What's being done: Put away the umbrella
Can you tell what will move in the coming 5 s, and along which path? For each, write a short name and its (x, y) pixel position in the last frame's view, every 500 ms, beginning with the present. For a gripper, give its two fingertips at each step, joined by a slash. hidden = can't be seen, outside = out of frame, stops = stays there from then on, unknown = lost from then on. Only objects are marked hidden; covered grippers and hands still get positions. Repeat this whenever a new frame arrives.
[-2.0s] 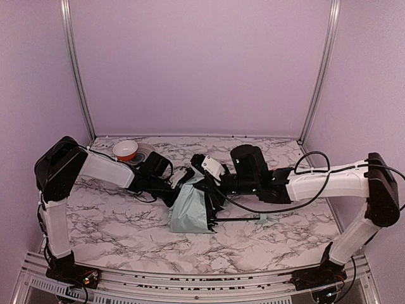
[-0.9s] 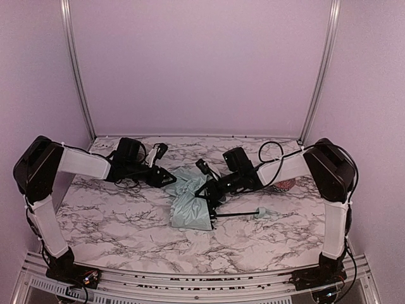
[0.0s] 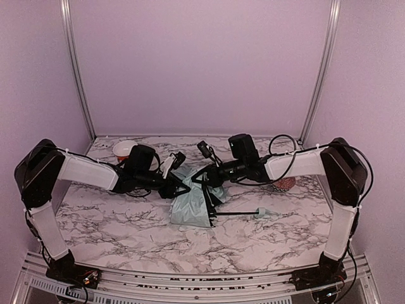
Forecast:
mint green folding umbrella: (205, 199) (207, 198) (206, 199) (205, 200) (206, 200) (206, 199) (206, 201) (204, 208) (204, 212) stops
robot's left gripper: (185, 185)/(189, 190) (192, 190)/(192, 190) (193, 184)/(194, 184) (186, 196)/(186, 196) (185, 200)/(185, 200) (186, 201)/(186, 201) (186, 201)/(186, 201) (174, 181)/(183, 185) (156, 156)/(164, 163) (184, 213)/(181, 239) (187, 217)/(183, 234)
robot's right gripper: (193, 179)/(193, 179) (210, 164)/(218, 164) (200, 198)/(201, 198) (198, 200)/(198, 200) (207, 173)/(212, 170) (190, 224)/(194, 196) (198, 223)/(198, 203) (197, 224)/(197, 216) (197, 234)/(197, 229) (196, 230)/(197, 229) (196, 229)/(196, 228)

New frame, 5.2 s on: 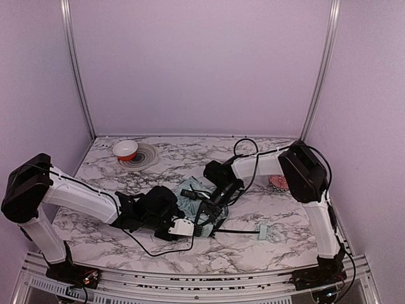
mint green folding umbrella: (205, 212) (208, 210) (209, 200) (211, 198) (210, 202) (210, 204) (208, 212) (205, 221) (206, 225) stops
robot's left gripper: (186, 221)/(183, 234) (187, 221)/(186, 230) (189, 213)/(190, 220) (190, 212)/(192, 216) (189, 218)/(190, 221) (181, 211)/(186, 216) (170, 191)/(172, 208) (183, 202)/(179, 229) (190, 214)/(186, 238) (193, 218)/(190, 235) (193, 223)/(192, 238)
robot's right gripper: (196, 228)/(197, 227) (208, 197)/(211, 195) (215, 195)/(220, 184) (206, 224)/(206, 202) (206, 221)/(204, 202) (206, 218)/(205, 211) (201, 224)/(201, 218) (199, 232)/(198, 228) (201, 236)/(201, 234) (202, 230)/(204, 227) (214, 199)/(218, 194)

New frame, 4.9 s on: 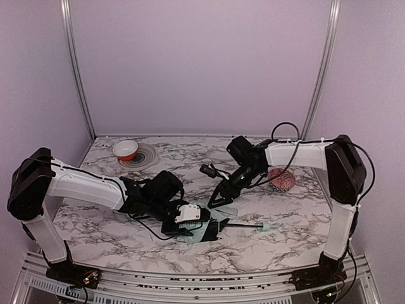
robot's left gripper: (192, 221)/(190, 237) (194, 227)/(195, 237) (193, 228)/(195, 235) (193, 229)/(194, 235) (192, 230)/(194, 235) (188, 225)/(191, 232) (167, 185)/(172, 200) (187, 216)/(182, 245) (191, 218)/(187, 246) (191, 227)/(189, 240) (191, 223)/(191, 232)
robot's right gripper: (209, 207)/(213, 203) (226, 191)/(231, 178) (213, 237)/(212, 216) (209, 247)/(207, 218) (207, 243)/(204, 215) (200, 233)/(198, 225) (203, 230)/(203, 223) (202, 235)/(201, 231) (202, 233)/(202, 231) (202, 231)/(203, 229) (218, 192)/(222, 188)

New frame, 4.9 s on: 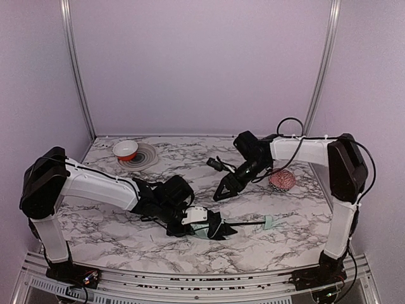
mint green folding umbrella: (211, 225) (202, 193) (193, 149) (197, 135) (201, 122) (203, 120) (207, 119) (216, 116) (220, 118) stops
robot's left gripper: (191, 224)/(191, 234) (175, 199)/(180, 206) (173, 155)/(179, 163) (172, 139)/(178, 147) (174, 130)/(178, 139) (175, 129)/(179, 138) (179, 132)/(181, 142) (190, 124)/(190, 134) (194, 128)/(193, 138) stops
robot's right gripper: (215, 199)/(219, 196) (227, 170)/(231, 164) (209, 182)/(213, 173) (212, 182)/(214, 168) (203, 183)/(204, 168) (192, 184)/(191, 179) (208, 192)/(203, 171) (208, 183)/(200, 164) (207, 189)/(195, 172) (207, 204)/(196, 193) (207, 201)/(205, 200)

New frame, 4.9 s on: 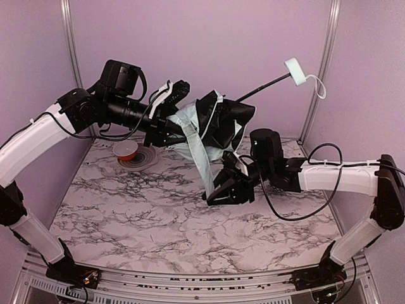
mint green folding umbrella: (220, 119) (211, 119) (211, 123) (210, 139) (223, 182) (221, 213) (217, 221) (208, 234) (205, 233) (203, 234) (203, 237)
robot's left gripper: (193, 127)/(193, 138) (185, 122)/(188, 130) (188, 131)/(192, 137) (189, 157)/(188, 165) (199, 188)/(195, 199) (197, 216)/(191, 227) (190, 210)/(186, 221) (184, 232)/(181, 239) (185, 235)/(183, 239) (183, 240)/(183, 242) (185, 239)/(186, 241)
robot's right gripper: (207, 203)/(204, 199) (208, 205)/(208, 205) (226, 193)/(226, 193) (222, 134)/(222, 134) (218, 140)/(218, 140) (216, 169)/(216, 168) (215, 172)/(215, 171) (202, 206)/(202, 206) (198, 222)/(198, 222) (188, 229)/(188, 229) (193, 232)/(193, 232)

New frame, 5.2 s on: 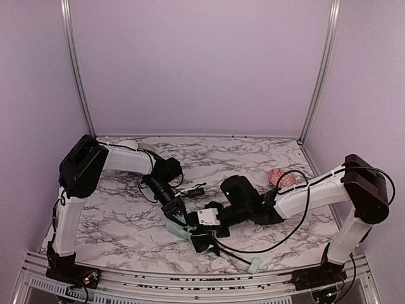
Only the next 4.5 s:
mint green folding umbrella: (202, 239) (193, 237) (183, 229) (174, 223) (173, 223) (176, 222) (184, 220) (192, 218) (192, 222) (192, 228)
robot's left gripper: (187, 223)/(188, 227) (186, 209)/(186, 218) (184, 167)/(194, 177) (160, 201)/(176, 210) (164, 218)/(179, 231) (176, 231)/(177, 232) (172, 216)/(173, 217) (185, 224)/(186, 225) (185, 235)/(185, 236) (183, 229)/(182, 250)
robot's right gripper: (193, 229)/(193, 229) (191, 226)/(191, 226) (191, 221)/(191, 221) (190, 216)/(190, 216) (191, 217)/(191, 217) (192, 214)/(192, 214) (209, 216)/(209, 216) (211, 188)/(211, 187) (203, 199)/(203, 199) (208, 214)/(208, 214)

